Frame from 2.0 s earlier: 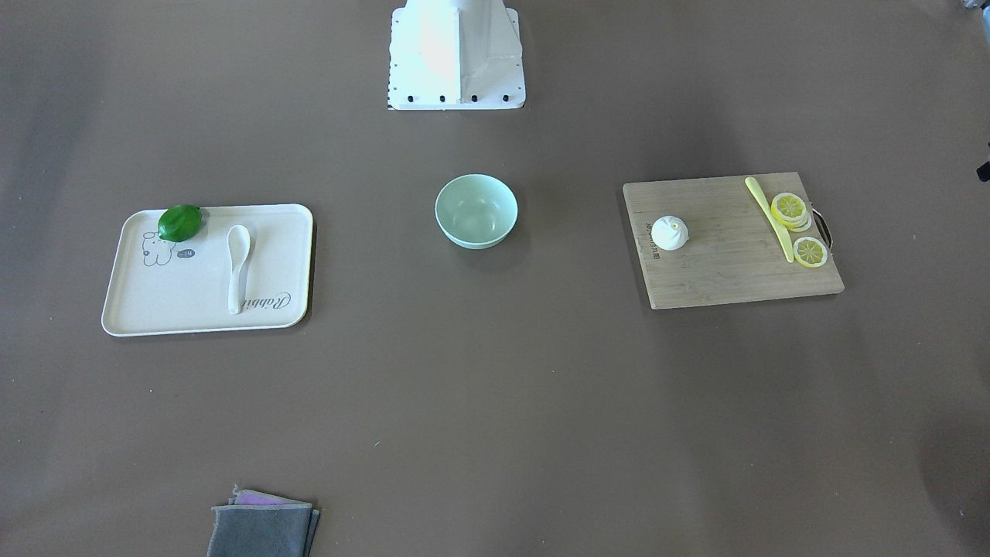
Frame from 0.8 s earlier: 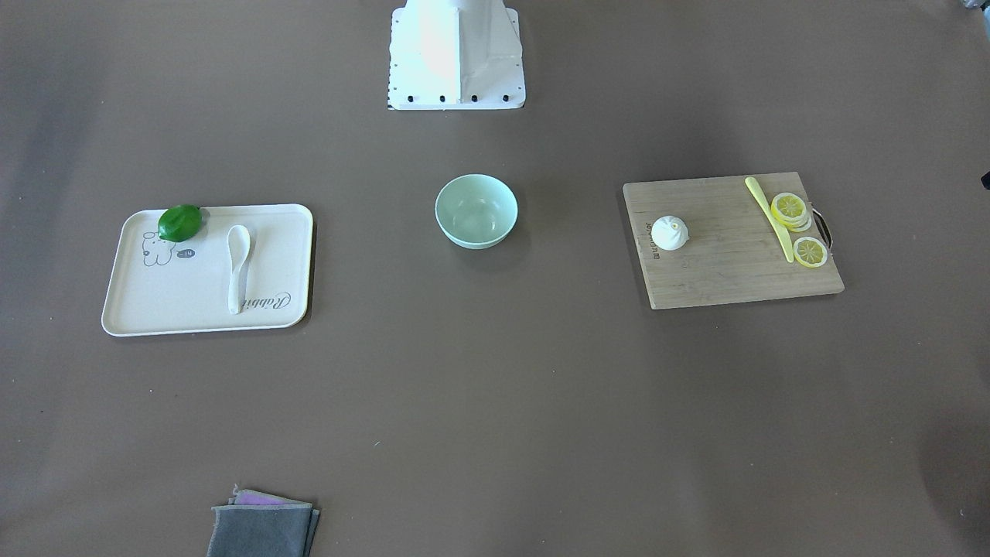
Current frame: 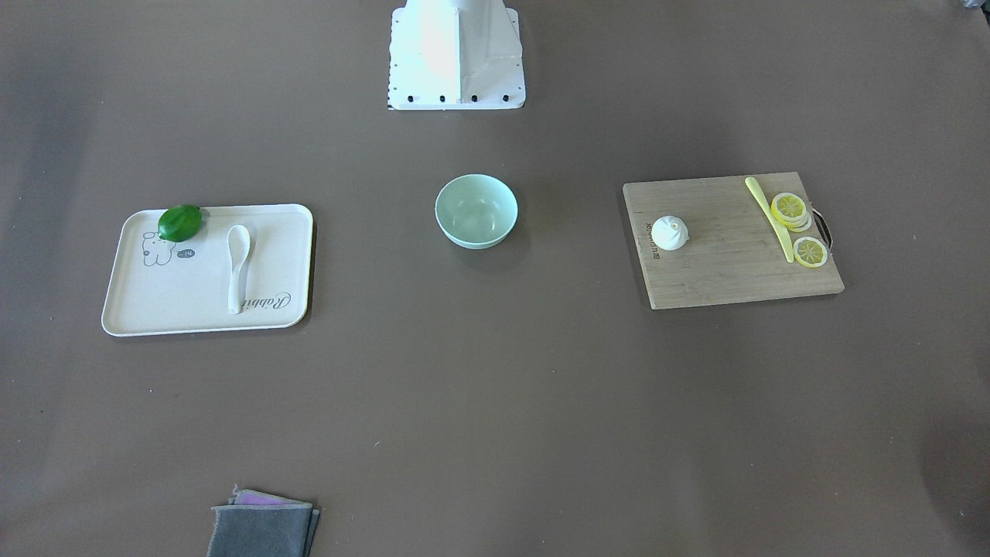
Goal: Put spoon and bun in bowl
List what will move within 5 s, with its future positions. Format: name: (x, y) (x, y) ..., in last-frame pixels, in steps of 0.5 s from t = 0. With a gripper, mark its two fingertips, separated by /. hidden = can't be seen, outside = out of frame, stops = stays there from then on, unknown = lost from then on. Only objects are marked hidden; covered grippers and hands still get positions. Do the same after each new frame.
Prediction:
white spoon: (238, 266) (238, 266) (238, 266) (238, 266) (238, 266) (238, 266) (238, 266) (238, 266) (276, 259) (327, 249) (378, 239)
robot's left gripper: outside/(973, 212) (984, 254)/(920, 227) (975, 255)/(914, 229) (975, 255)/(913, 230) (974, 255)/(912, 229) (969, 256)/(908, 229) stops
robot's right gripper: outside outside (1, 246)/outside (123, 264)/(59, 268) (188, 262)/(128, 267) (238, 263)/(186, 266) (257, 272)/(217, 274) (251, 276)/(222, 277) (244, 277)/(233, 277) (291, 271)/(280, 270) (398, 238)/(388, 234)

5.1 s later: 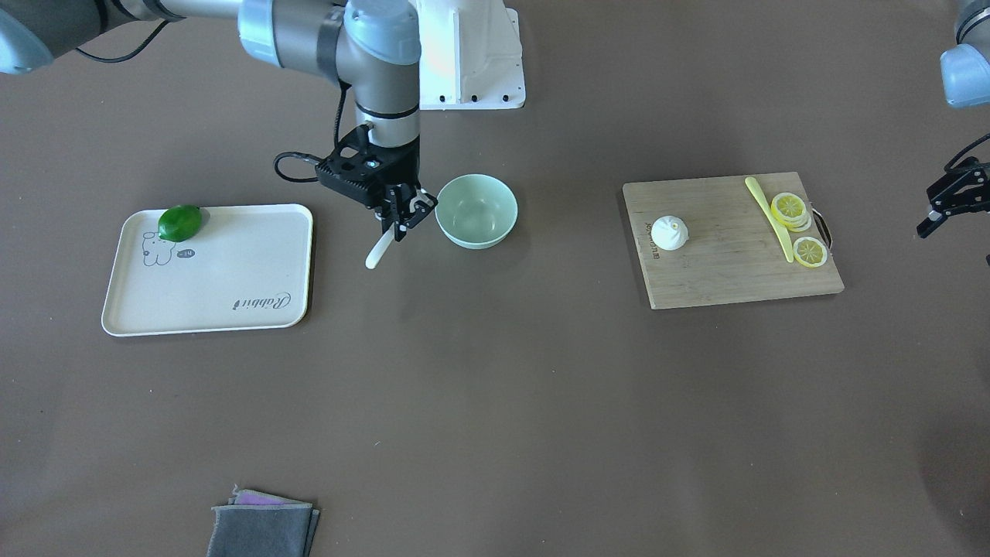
white spoon: (390, 237) (446, 232) (467, 230) (470, 229) stops
white bun: (668, 232) (668, 232) (668, 232) (668, 232) (668, 232) (668, 232) (654, 229) (611, 221) (569, 212) (527, 209) (486, 212)
robot's left gripper: (965, 258)/(904, 232) (964, 259)/(903, 232) (960, 258)/(900, 232) (890, 253)/(837, 230) (754, 252)/(704, 234) (699, 246)/(651, 229) (681, 242)/(635, 226) (670, 244)/(641, 235) (619, 237)/(609, 233) (503, 203)/(492, 198) (477, 195)/(457, 185)
robot's right gripper: (418, 232)/(409, 227) (469, 232)/(460, 227) (480, 230)/(444, 210) (389, 216)/(330, 198) (233, 233)/(160, 228) (83, 228)/(2, 235) (15, 219)/outside (7, 217)/outside outside outside outside

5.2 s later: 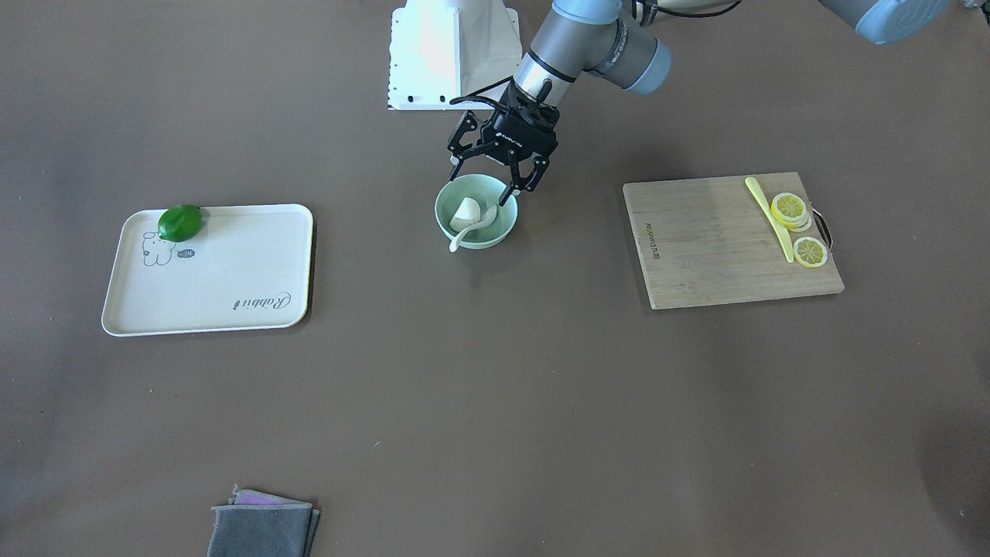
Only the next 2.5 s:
robot's left gripper: (494, 202)/(451, 180) (530, 222)/(480, 200) (671, 251)/(613, 232) (891, 250)/(827, 229) outside/(987, 194) outside

